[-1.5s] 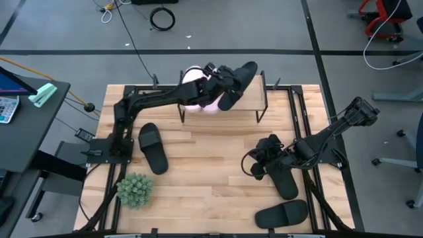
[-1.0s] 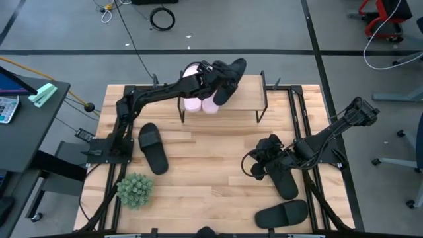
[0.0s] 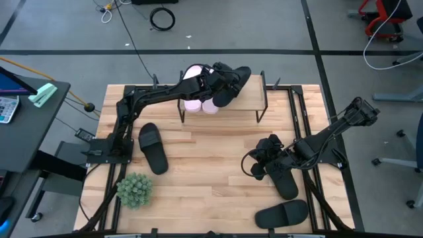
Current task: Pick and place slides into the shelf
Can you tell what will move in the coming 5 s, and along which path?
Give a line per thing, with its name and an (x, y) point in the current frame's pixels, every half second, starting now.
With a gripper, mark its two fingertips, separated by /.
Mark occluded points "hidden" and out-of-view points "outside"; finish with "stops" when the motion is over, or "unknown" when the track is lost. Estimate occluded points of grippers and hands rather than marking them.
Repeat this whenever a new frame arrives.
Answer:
black slide sandal: (232, 87) (234, 89) (235, 92) (233, 92) (231, 93) (231, 92) (231, 92) (224, 86) (219, 86) stops
wooden shelf with black frame: (223, 95) (223, 95) (223, 95) (222, 95) (220, 96) (220, 96) (220, 96) (216, 94) (210, 94) stops
pink slide sandal: (192, 89) (192, 89) (192, 89) (191, 89) (188, 90) (188, 90) (188, 90) (183, 89) (180, 89) stops
pink slide sandal: (211, 90) (211, 90) (211, 90) (210, 91) (208, 93) (208, 93) (208, 93) (203, 91) (199, 91) stops
robot's left gripper: (226, 73)/(231, 76) (230, 80)/(235, 83) (230, 81)/(235, 85) (224, 84)/(230, 90) (223, 88)/(225, 94) (195, 74)/(196, 75) (177, 68)/(177, 68) (176, 70)/(177, 71) (173, 75)/(173, 75) stops
robot's right gripper: (249, 155)/(249, 154) (249, 155)/(249, 154) (249, 155)/(249, 154) (249, 155)/(249, 154) (248, 147)/(249, 147) (249, 113)/(249, 113) (244, 93)/(244, 93) (233, 87)/(233, 87) (229, 91)/(229, 91) (236, 90)/(236, 90) (239, 154)/(239, 154)

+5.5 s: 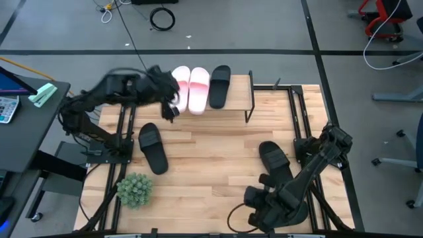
black slide sandal: (282, 214) (282, 214) (282, 214) (283, 214) (284, 215) (285, 215) (287, 214) (269, 207) (242, 178) (237, 131) (241, 89)
black slide sandal: (278, 170) (278, 170) (278, 170) (278, 170) (278, 170) (278, 170) (278, 170) (268, 163) (253, 152) stops
robot's left gripper: (178, 90)/(178, 90) (186, 125)/(187, 126) (186, 128)/(186, 129) (187, 129)/(187, 129) (187, 129)/(187, 129) (187, 129)/(187, 129) (187, 128)/(187, 129) (187, 128)/(188, 129) (188, 129)/(188, 129) (185, 126)/(185, 126) (183, 124)/(183, 124)
robot's right gripper: (251, 200)/(251, 199) (253, 202)/(254, 199) (279, 214)/(285, 211) (290, 220)/(296, 218) (285, 220)/(291, 218) (293, 217)/(299, 215) (302, 216)/(305, 215) (284, 211)/(285, 211) (239, 170)/(240, 169) (239, 112)/(240, 112) (247, 79)/(247, 78)

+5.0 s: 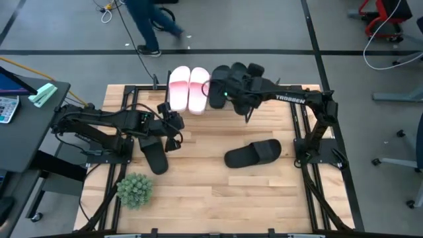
robot's left gripper: (183, 124)/(183, 124) (183, 124)/(183, 125) (183, 124)/(183, 125) (183, 124)/(183, 124) (183, 124)/(183, 124) (183, 124)/(183, 125) (182, 124)/(182, 125) (171, 134)/(171, 135) (159, 146)/(159, 147) (151, 142)/(153, 148) (144, 143)/(147, 152)
robot's right gripper: (247, 79)/(247, 78) (248, 70)/(248, 70) (247, 76)/(247, 76) (245, 77)/(247, 74) (242, 80)/(244, 75) (240, 90)/(242, 85) (233, 83)/(236, 78) (228, 131)/(230, 128) (239, 163)/(241, 160) (238, 160)/(240, 157) (238, 160)/(239, 157)

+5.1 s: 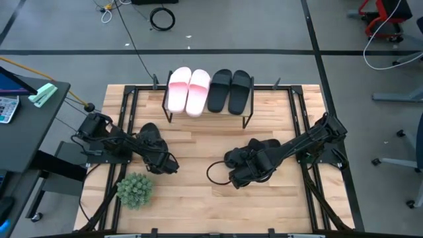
black slide sandal: (153, 148) (162, 152) (184, 156) (189, 144) (183, 133) (182, 131) (182, 130) (182, 130) (181, 126) (180, 119) (180, 115)
robot's left gripper: (143, 143)/(146, 152) (154, 148)/(154, 149) (184, 154)/(184, 154) (188, 133)/(188, 133) (181, 126)/(181, 126) (178, 122)/(179, 124) (176, 139)/(177, 145) (191, 166)/(191, 166) (191, 156)/(191, 156) (181, 140)/(181, 140) (180, 132)/(180, 132)

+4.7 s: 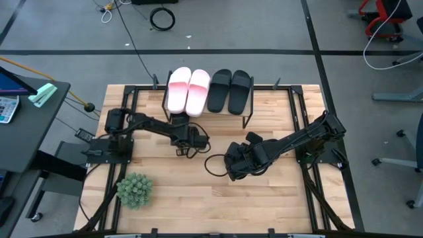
black slide sandal: (253, 153) (253, 153) (255, 152) (258, 150) (258, 151) (258, 151) (240, 165) (217, 155) (204, 145) (201, 138) (202, 132)
robot's left gripper: (180, 133)/(180, 133) (181, 138)/(181, 138) (188, 142)/(187, 145) (188, 138)/(187, 143) (187, 136)/(187, 140) (188, 136)/(187, 140) (181, 135)/(181, 138) (166, 134)/(166, 136) (158, 123)/(159, 125) (150, 115)/(151, 116) (150, 115)/(151, 116)
robot's right gripper: (236, 152)/(238, 149) (238, 164)/(240, 161) (246, 162)/(252, 157) (255, 154)/(261, 149) (251, 151)/(255, 145) (264, 151)/(269, 146) (255, 154)/(256, 153) (214, 150)/(214, 150) (206, 142)/(206, 141) (203, 126)/(203, 125) (203, 119)/(203, 118)

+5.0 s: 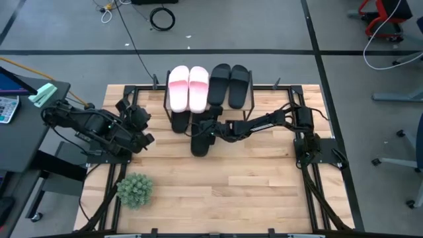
black slide sandal: (202, 132) (202, 134) (202, 134) (202, 127) (203, 120) (203, 114) stops
robot's left gripper: (150, 115)/(151, 116) (151, 117)/(151, 117) (151, 121)/(152, 122) (152, 127)/(153, 127) (152, 126)/(153, 127) (152, 126)/(153, 127) (152, 126)/(153, 127) (138, 110)/(139, 111) (140, 115)/(141, 116) (151, 116)/(152, 117) (157, 119)/(157, 120)
robot's right gripper: (203, 119)/(203, 118) (201, 129)/(202, 124) (202, 149)/(203, 143) (198, 173)/(198, 173) (198, 152)/(198, 152) (199, 138)/(199, 138) (197, 149)/(197, 149) (233, 148)/(233, 148) (254, 145)/(254, 145) (273, 137)/(273, 136) (271, 140)/(271, 139)

